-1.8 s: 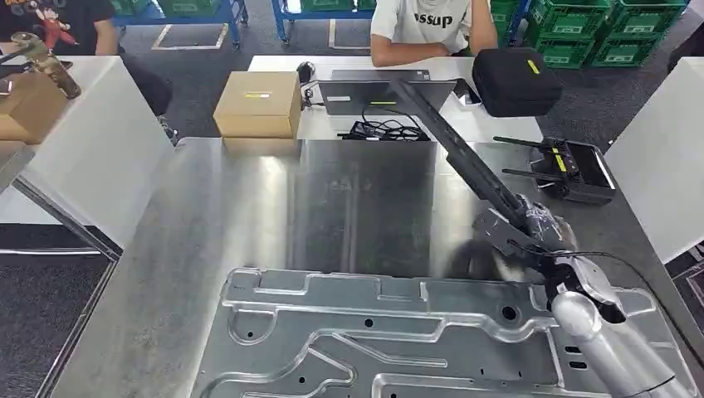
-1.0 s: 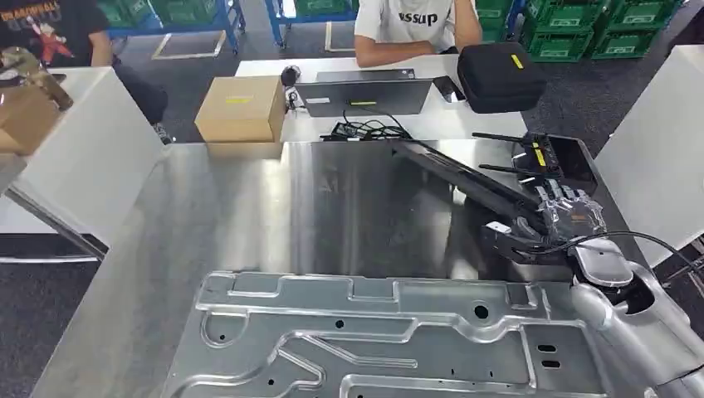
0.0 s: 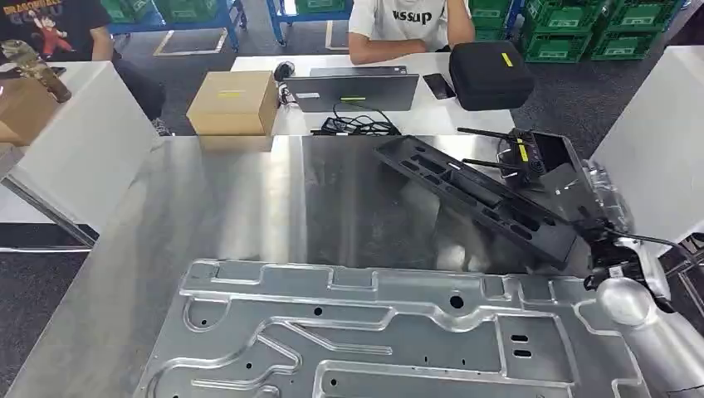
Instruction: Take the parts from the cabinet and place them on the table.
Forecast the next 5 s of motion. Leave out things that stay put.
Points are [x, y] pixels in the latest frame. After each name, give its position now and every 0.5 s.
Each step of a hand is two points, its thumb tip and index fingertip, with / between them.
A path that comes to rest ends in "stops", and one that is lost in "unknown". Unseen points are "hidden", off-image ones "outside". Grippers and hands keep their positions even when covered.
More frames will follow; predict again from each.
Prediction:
long black plastic part: [476, 200] [463, 180] [439, 164] [420, 143] [409, 130] [406, 119] [417, 104] [428, 89] [479, 91] [556, 104] [636, 122]
right robot hand: [561, 198]/[571, 164] [588, 198]/[601, 163] [611, 196]/[621, 165] [635, 144]/[662, 118] [603, 165]/[570, 107] [573, 165]/[540, 124] [611, 203]/[582, 143] [649, 241]/[624, 163] [661, 259]/[638, 174] [656, 264]/[633, 181] [653, 272]/[624, 185]

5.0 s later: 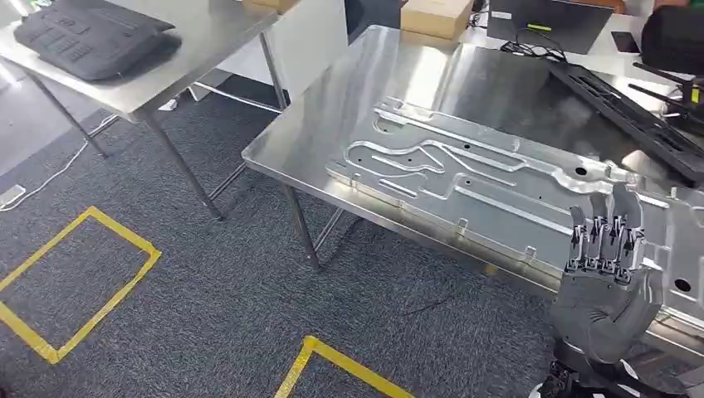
long black plastic part: [636, 122] [689, 135] hidden hidden hidden hidden hidden hidden hidden hidden hidden
right robot hand: [653, 272]/[624, 185] [647, 268]/[616, 181] [655, 266]/[627, 180] [667, 265]/[642, 180] [680, 264]/[658, 180] [693, 263]/[673, 179] [697, 266]/[676, 181] [699, 268]/[677, 182] [696, 265]/[671, 182] [687, 266]/[660, 187] [631, 272]/[600, 209]
second humanoid robot's hand: outside outside outside outside outside [123, 178]/[114, 185] [169, 163]/[161, 169] [213, 149]/[205, 154] [250, 141]/[243, 146] [286, 137]/[279, 142] [319, 133]/[311, 138]

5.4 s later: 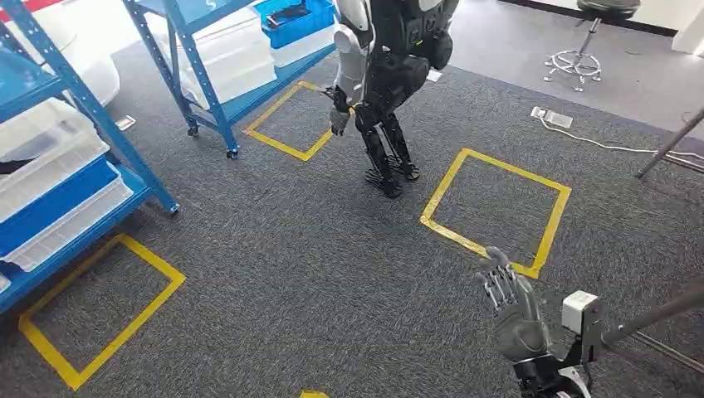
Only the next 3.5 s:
second humanoid robot's hand: [342, 130]/[333, 135] [377, 133]/[368, 137] [409, 140]/[400, 144] [453, 151]/[443, 153] [509, 170]/[498, 174] [564, 189]/[553, 195] [619, 225]/[608, 230] [678, 271]/[667, 275]
standing person's hand: outside outside outside outside outside outside [62, 79]/[57, 89] [100, 70]/[96, 80]

